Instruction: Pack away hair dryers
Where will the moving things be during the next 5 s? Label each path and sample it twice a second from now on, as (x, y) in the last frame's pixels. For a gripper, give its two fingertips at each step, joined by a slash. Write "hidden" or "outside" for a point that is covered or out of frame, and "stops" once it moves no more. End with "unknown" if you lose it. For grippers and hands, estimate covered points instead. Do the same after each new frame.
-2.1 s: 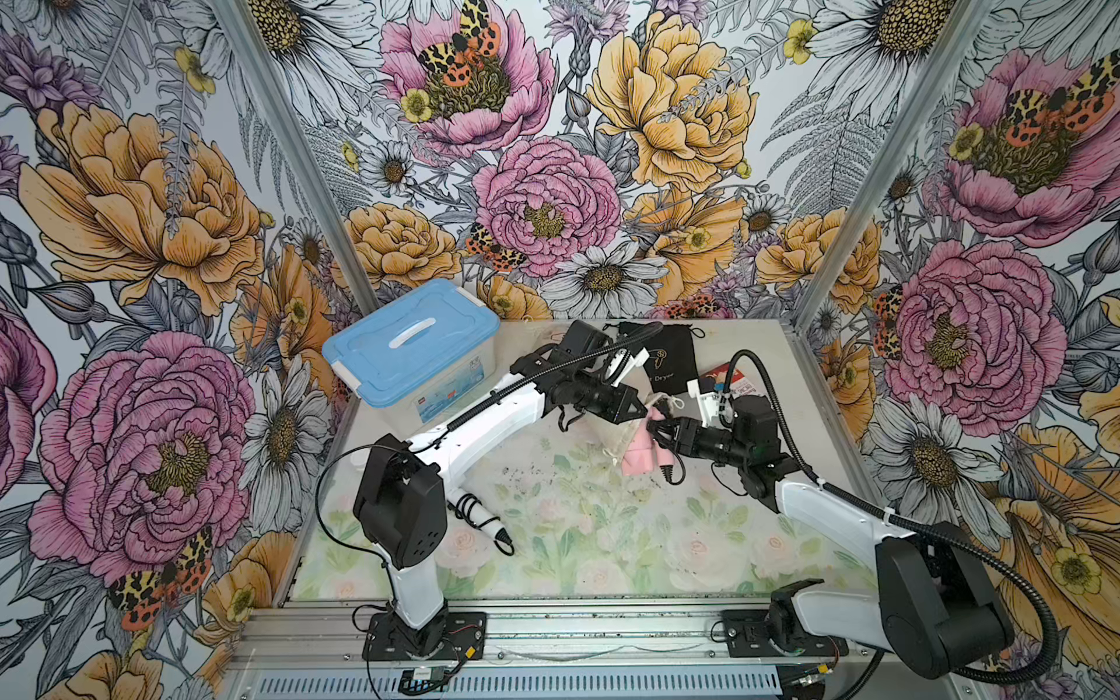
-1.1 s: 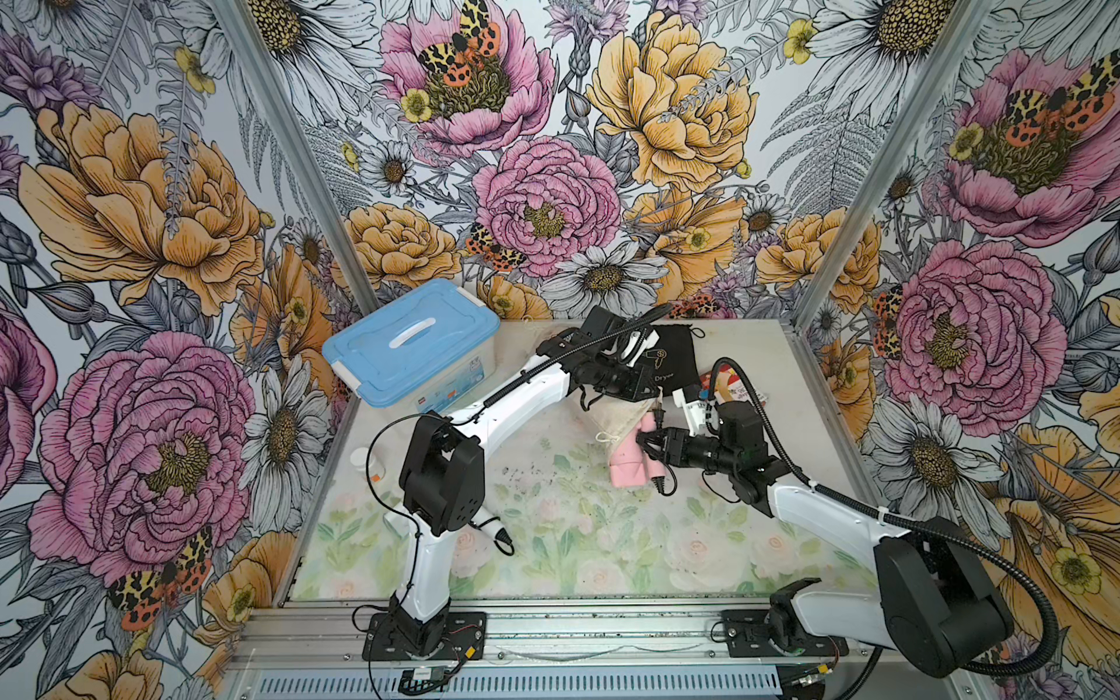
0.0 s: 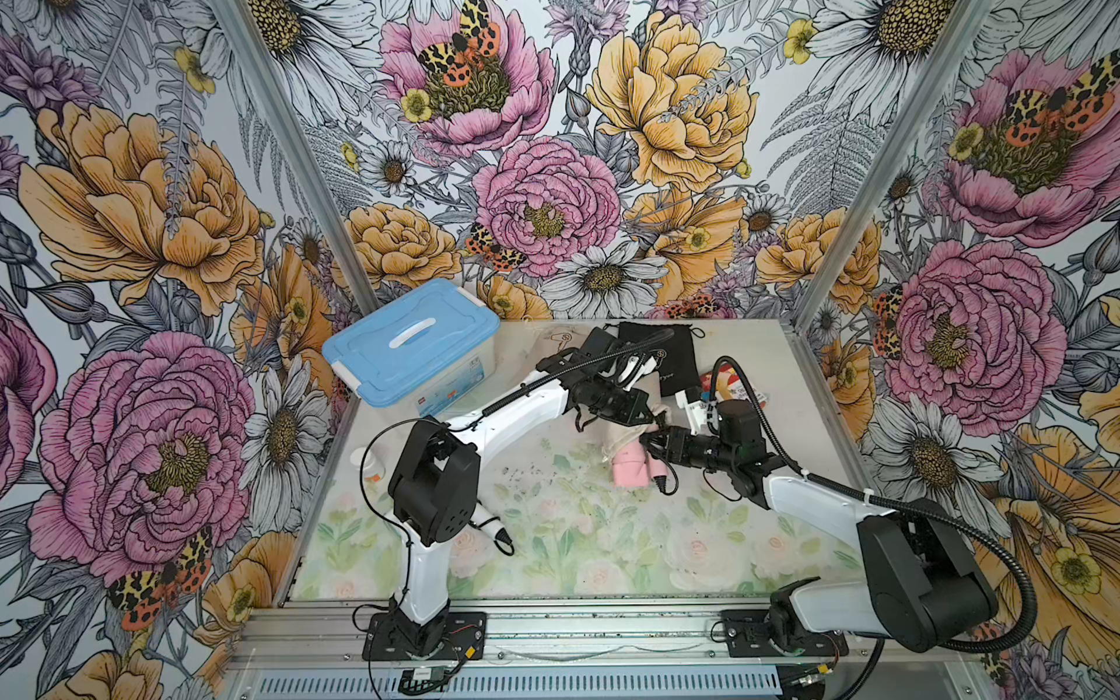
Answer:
pink hair dryer: (637, 459) (649, 455) (653, 452) (653, 449) (654, 447) (655, 446) (657, 445) (658, 445) (661, 443) stops
plain beige drawstring bag: (627, 422) (641, 413) (646, 406) (646, 407) (646, 407) (645, 413) (643, 423) (641, 432) (639, 433) stops
left gripper: (656, 415)/(653, 420) (651, 427)/(647, 432) (653, 429)/(649, 434) (654, 428)/(651, 433) (656, 427)/(652, 433) (659, 424)/(656, 429) (664, 418)/(661, 423) (669, 412)/(666, 418) (673, 407)/(670, 412) (675, 398)/(672, 403) (676, 394)/(673, 400)
right gripper: (641, 436)/(644, 446) (656, 432)/(660, 443) (661, 429)/(665, 439) (662, 427)/(666, 438) (663, 426)/(666, 436) (665, 427)/(667, 438) (667, 430)/(669, 442) (670, 433)/(670, 446) (680, 433)/(681, 448) (699, 434)/(705, 452) (698, 435)/(703, 450)

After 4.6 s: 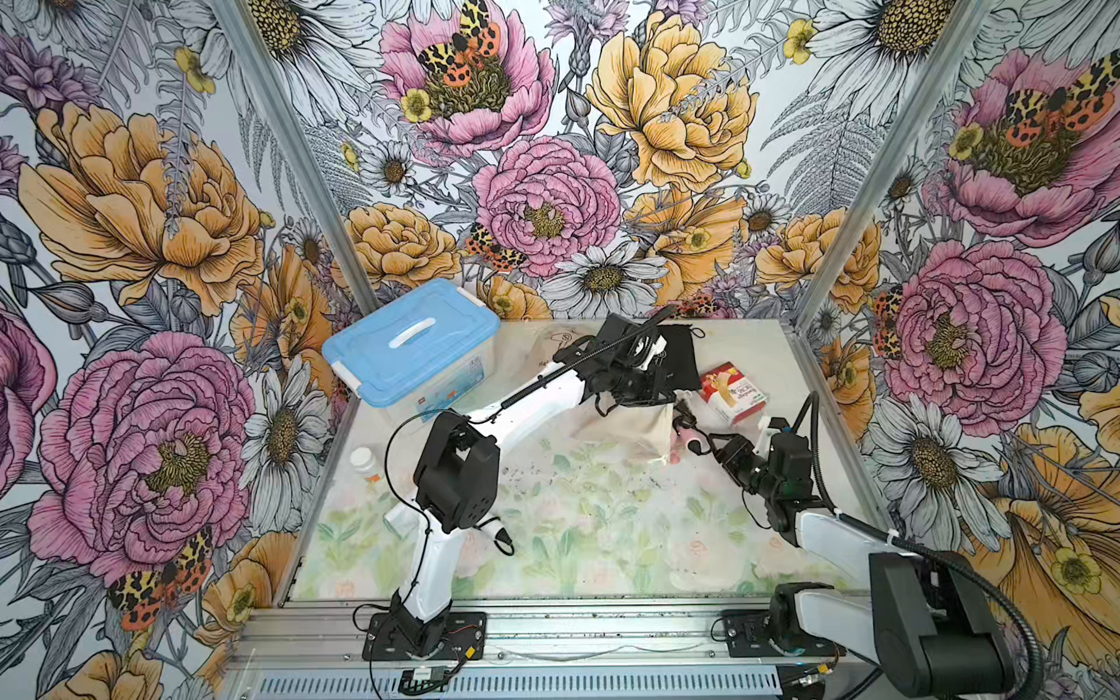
pink hair dryer: (667, 437) (667, 437) (666, 435) (662, 431) (657, 427) (650, 423) (651, 419) (656, 415) (661, 405) (662, 389) (661, 393)
plain beige drawstring bag: (633, 427) (633, 427) (633, 424) (633, 419) (633, 414) (635, 410) (637, 406) (647, 407) (647, 401) (637, 385) (650, 383)
left gripper: (675, 395)/(672, 401) (677, 394)/(673, 399) (677, 392)/(674, 397) (675, 388)/(672, 394) (673, 386)/(669, 391) (671, 384)/(667, 389) (670, 382)/(667, 387) (668, 375)/(664, 381) (662, 361)/(659, 366) (652, 343)/(650, 349) (644, 351)/(642, 358)
right gripper: (703, 434)/(711, 453) (696, 435)/(701, 449) (688, 434)/(690, 447) (678, 430)/(680, 444) (671, 428)/(673, 442) (666, 427)/(668, 440) (673, 422)/(674, 435) (680, 409)/(682, 419) (685, 393)/(689, 404) (685, 374)/(689, 385) (685, 370)/(690, 380)

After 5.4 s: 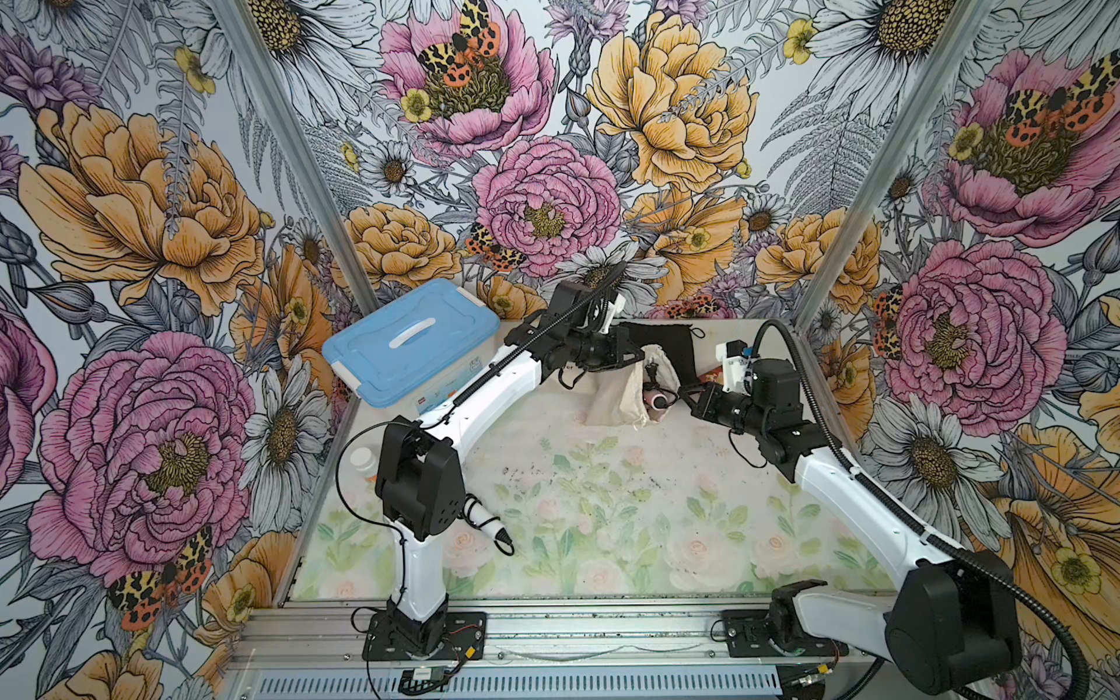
pink hair dryer: (653, 401) (650, 412) (650, 420) (652, 423) (647, 416) (633, 395) (625, 386) (645, 427) (653, 440) stops
plain beige drawstring bag: (628, 390) (628, 399) (628, 407) (626, 414) (625, 407) (625, 379) (625, 369) (635, 413) (647, 422) stops
left gripper: (644, 353)/(642, 359) (647, 364)/(645, 369) (651, 372)/(648, 378) (655, 380)/(652, 386) (653, 372)/(650, 377) (641, 340)/(639, 345) (639, 330)/(637, 336) (659, 382)/(656, 387) (630, 410)/(616, 399) (614, 437)/(595, 422) (609, 467)/(605, 444)
right gripper: (679, 390)/(684, 399) (665, 409)/(669, 418) (660, 413)/(663, 423) (664, 400)/(668, 409) (664, 384)/(668, 393) (658, 364)/(663, 373) (654, 363)/(659, 372) (659, 412)/(664, 421) (672, 439)/(682, 466) (691, 441)/(698, 473) (703, 437)/(707, 467)

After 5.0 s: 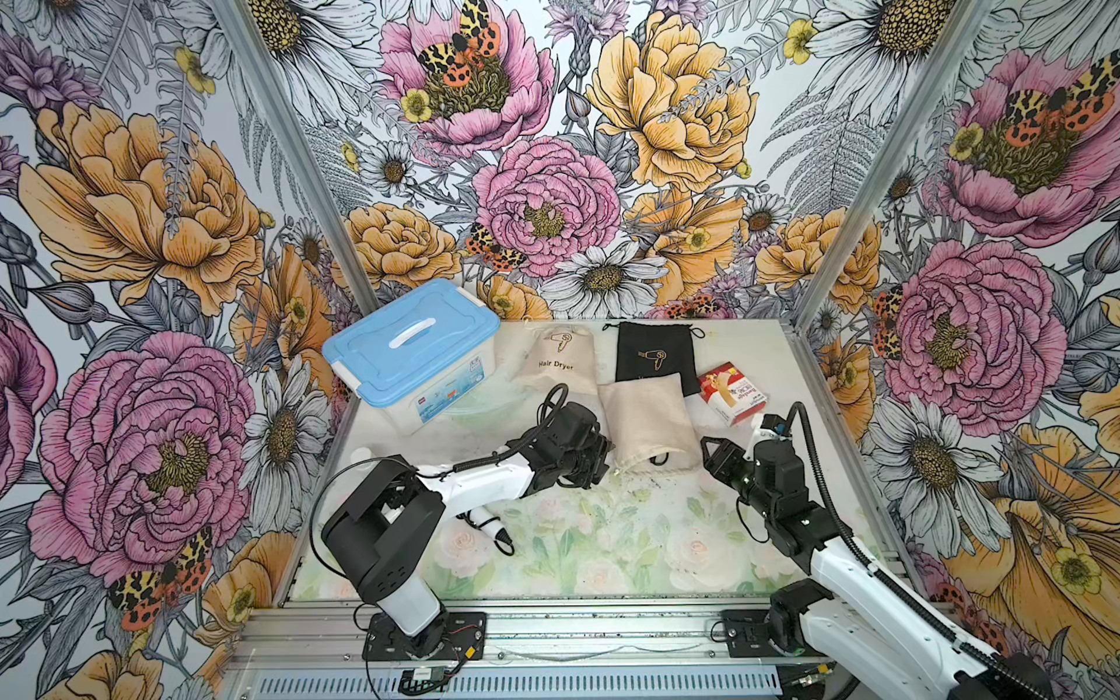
left gripper: (609, 467)/(605, 444) (607, 486)/(611, 464) (613, 485)/(618, 462) (607, 483)/(613, 469) (600, 468)/(604, 459) (597, 461)/(601, 454) (599, 460)/(603, 453) (605, 457)/(609, 450) (607, 453)/(611, 446) (596, 447)/(599, 440) (562, 425)/(565, 420)
right gripper: (703, 437)/(707, 467) (705, 432)/(711, 460) (705, 432)/(711, 460) (705, 432)/(711, 460) (699, 445)/(709, 471) (698, 453)/(709, 479) (700, 459)/(710, 485) (700, 462)/(707, 486) (697, 459)/(700, 470) (705, 454)/(706, 461) (747, 430)/(749, 437)

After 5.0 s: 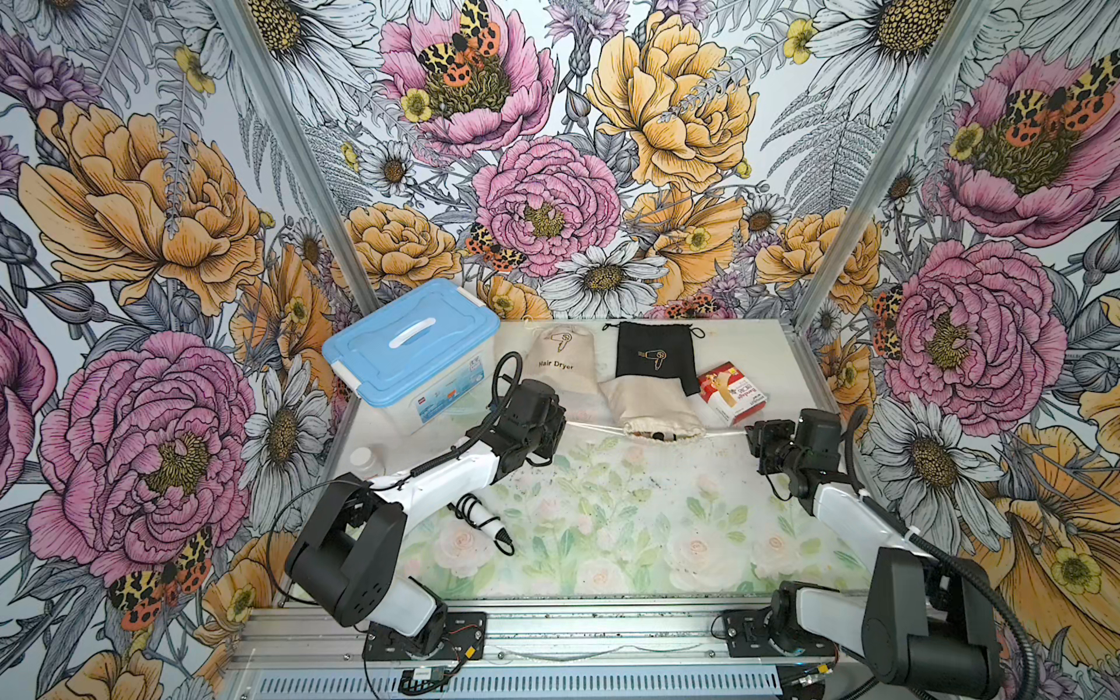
left gripper: (562, 425)/(565, 420) (528, 411)/(530, 406) (517, 408)/(519, 403) (550, 417)/(551, 412) (550, 409)/(552, 404) (565, 398)/(561, 384) (585, 387)/(574, 360) (515, 376)/(504, 348) (473, 341)/(459, 311) (467, 338)/(452, 308) (461, 335)/(446, 305)
right gripper: (747, 430)/(749, 437) (770, 423)/(772, 428) (776, 422)/(778, 427) (794, 429)/(795, 435) (805, 427)/(807, 433) (762, 403)/(763, 417) (705, 373)/(707, 399) (586, 416)/(607, 446) (483, 508)/(504, 535) (471, 506)/(493, 534) (459, 504)/(482, 532)

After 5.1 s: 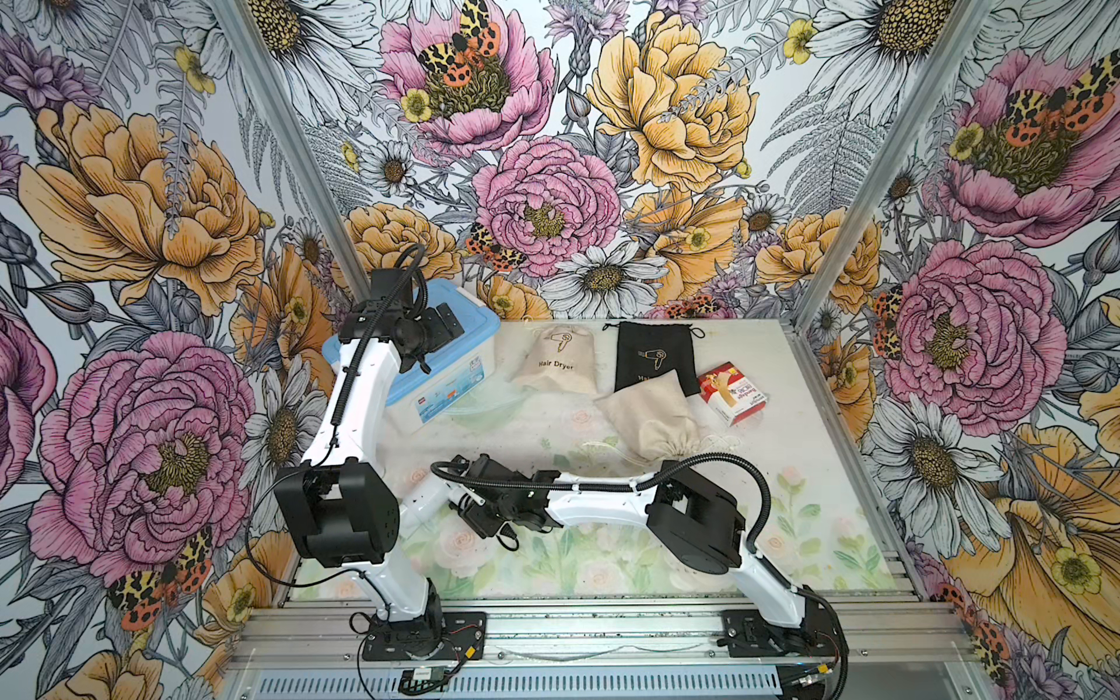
white hair dryer: (450, 501) (498, 482) (546, 464) (558, 464) (559, 457) (564, 429) (574, 387) (575, 373) (579, 364) (584, 356) (592, 349)
left gripper: (460, 334)/(445, 304) (466, 335)/(452, 305) (473, 336)/(459, 306) (485, 344)/(471, 314) (491, 353)/(479, 324) (510, 349)/(497, 325) (558, 343)/(545, 327) (580, 358)/(563, 337) (587, 350)/(574, 330) (595, 341)/(586, 323) (606, 334)/(603, 317)
right gripper: (457, 504)/(479, 532) (506, 486)/(525, 506) (555, 467)/(571, 480) (567, 467)/(583, 480) (568, 460)/(584, 471) (574, 434)/(589, 440) (590, 398)/(603, 391) (594, 385)/(606, 378) (596, 373)/(609, 366) (599, 363)/(612, 356) (603, 359)/(615, 354)

